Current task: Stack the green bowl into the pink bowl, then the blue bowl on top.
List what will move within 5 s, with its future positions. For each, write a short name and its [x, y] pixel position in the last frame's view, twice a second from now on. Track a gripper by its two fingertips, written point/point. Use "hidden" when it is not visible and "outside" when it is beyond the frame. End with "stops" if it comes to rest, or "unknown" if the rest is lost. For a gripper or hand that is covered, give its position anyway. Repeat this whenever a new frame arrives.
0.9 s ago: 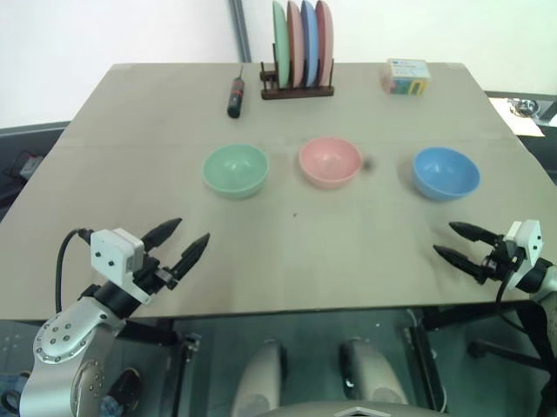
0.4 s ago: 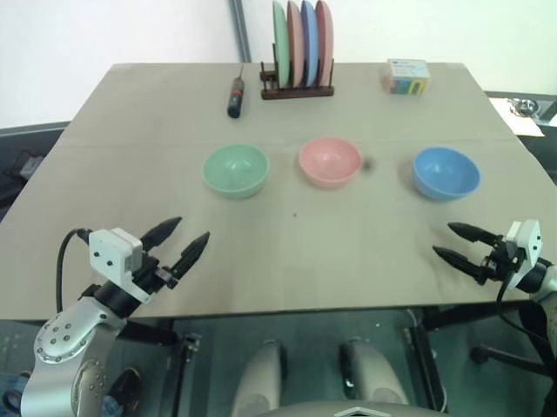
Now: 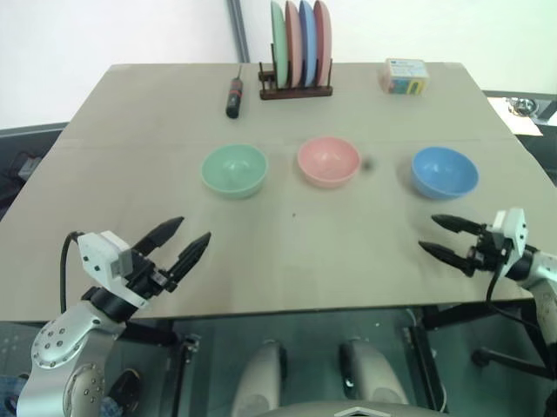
pink bowl: [330, 162] [328, 162] [327, 173] [326, 183] [326, 190] [330, 195] stops
green bowl: [236, 170] [232, 170] [232, 170] [232, 170] [235, 170] [238, 169] [243, 168] [239, 168] [237, 169] [235, 173] [258, 138]
left gripper: [184, 217]/[211, 232] [191, 223]/[214, 242] [190, 223]/[213, 242] [188, 222]/[212, 242] [190, 219]/[213, 240] [197, 191]/[219, 211] [215, 154]/[236, 173] [242, 162]/[256, 185] [253, 179]/[262, 203] [248, 189]/[255, 201] [269, 159]/[276, 169]
right gripper: [431, 216]/[418, 242] [350, 160]/[345, 193] [342, 179]/[338, 205] [335, 198]/[332, 216] [329, 212]/[326, 225] [353, 184]/[349, 214] [386, 166]/[373, 209] [403, 168]/[385, 207] [412, 169]/[393, 206] stops

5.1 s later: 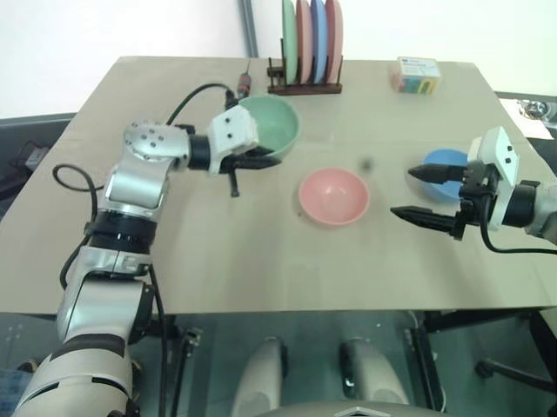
green bowl: [264, 129] [318, 147] [335, 164] [337, 192] [333, 193] stops
blue bowl: [453, 175] [453, 175] [453, 175] [452, 175] [449, 173] [446, 168] [446, 166] [448, 164] [377, 151] [333, 186] [334, 188]
left gripper: [275, 151]/[282, 162] [320, 174]/[325, 185] [337, 177]/[341, 196] [314, 153]/[319, 192] [253, 154]/[267, 187] [221, 175]/[235, 207] [222, 169]/[236, 202] [223, 167]/[236, 200] [222, 169]/[235, 202] [225, 171]/[238, 203] [204, 187]/[224, 211]
right gripper: [407, 171]/[390, 209] [406, 169]/[388, 207] [405, 167]/[387, 205] [415, 169]/[395, 202] [434, 171]/[413, 196] [432, 171]/[420, 190] [429, 172]/[415, 185] [425, 175]/[418, 180] [364, 169]/[357, 181] [326, 165]/[317, 203] [415, 169]/[399, 199]

